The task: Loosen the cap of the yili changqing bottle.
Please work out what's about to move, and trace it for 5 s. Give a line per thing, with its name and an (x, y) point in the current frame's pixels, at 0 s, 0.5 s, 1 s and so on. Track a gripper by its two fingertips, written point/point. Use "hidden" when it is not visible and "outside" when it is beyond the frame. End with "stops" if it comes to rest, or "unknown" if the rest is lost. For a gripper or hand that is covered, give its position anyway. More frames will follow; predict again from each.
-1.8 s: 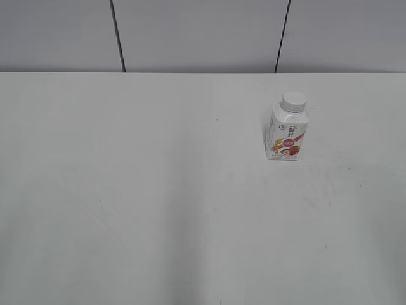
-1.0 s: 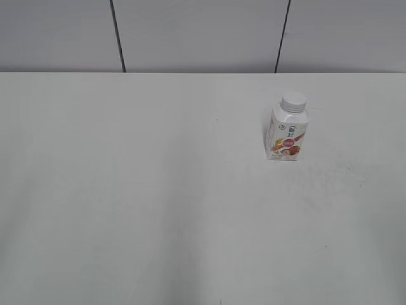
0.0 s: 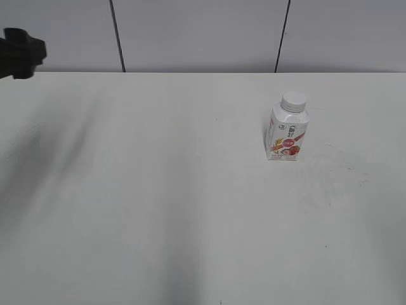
robot's left gripper: outside/(34, 44) (56, 44)/(90, 48) (108, 62)/(135, 74) (176, 80)/(188, 99) (231, 100)/(240, 119) (256, 112)/(266, 133) (258, 113)/(268, 131) (268, 115)/(281, 134) (283, 122)/(296, 143) (291, 124)/(302, 144) (292, 128)/(301, 142)

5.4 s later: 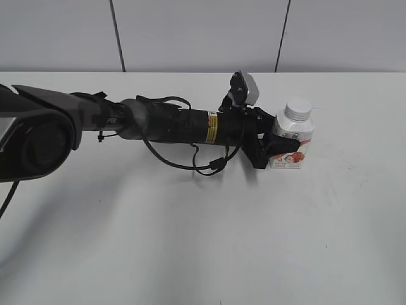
white yogurt bottle: (292, 137) (258, 146) (224, 156) (197, 164) stops
white bottle cap: (298, 109) (262, 118) (227, 128) (198, 136) stops
robot's left gripper: (294, 131)/(301, 144) (262, 132)/(267, 146) (212, 149)/(216, 164) (201, 160)/(203, 176) stops
robot's right gripper: outside outside outside outside outside outside outside outside outside (383, 97)/outside (259, 79)/(295, 89)

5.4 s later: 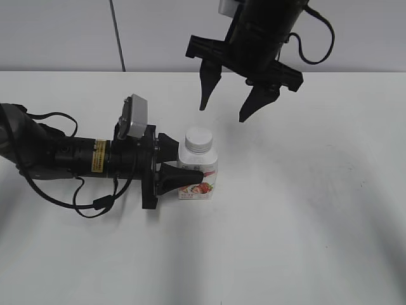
white bottle cap: (199, 139) (199, 139) (204, 141) (207, 143) (207, 143) (207, 143) (207, 143) (207, 143) (207, 141) (207, 126) (238, 102)
robot's left gripper: (201, 161)/(203, 177) (201, 161)/(203, 177) (208, 164)/(210, 181) stops
robot's right gripper: (204, 107)/(239, 117) (186, 124)/(220, 134) (181, 124)/(216, 132) (191, 129)/(226, 134) (187, 140)/(218, 145) (191, 143)/(217, 145) (196, 150)/(211, 138) (201, 152)/(205, 135) (205, 150)/(205, 132) (204, 139)/(204, 120) (223, 103)/(231, 86)

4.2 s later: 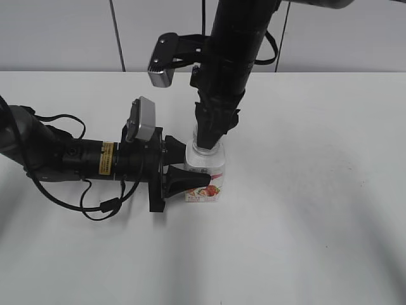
white bottle cap: (206, 136) (207, 118) (269, 88) (354, 123) (374, 153) (382, 176) (377, 183) stops
robot's left gripper: (209, 163)/(211, 180) (209, 164)/(211, 181) (209, 164)/(211, 181) (209, 164)/(211, 181) (209, 164)/(211, 181) (209, 164)/(211, 181) (209, 164)/(211, 181) (209, 164)/(211, 181) (209, 154)/(213, 182) (211, 111)/(214, 141) (128, 50)/(152, 71)
robot's right gripper: (205, 146)/(204, 128) (205, 129)/(206, 110) (253, 89)/(270, 77) (339, 122)/(360, 121) (372, 170)/(394, 172) (369, 172)/(391, 174) (363, 180)/(391, 183) (360, 171)/(390, 176) (363, 152)/(394, 157) (368, 139)/(399, 145) (376, 128)/outside

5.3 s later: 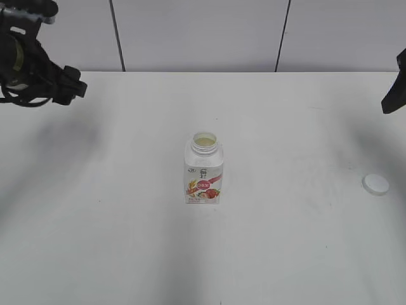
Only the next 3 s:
robot's left gripper: (33, 71)/(70, 83) outside/(31, 117) outside outside stops
robot's right gripper: (386, 110)/outside outside outside outside stops

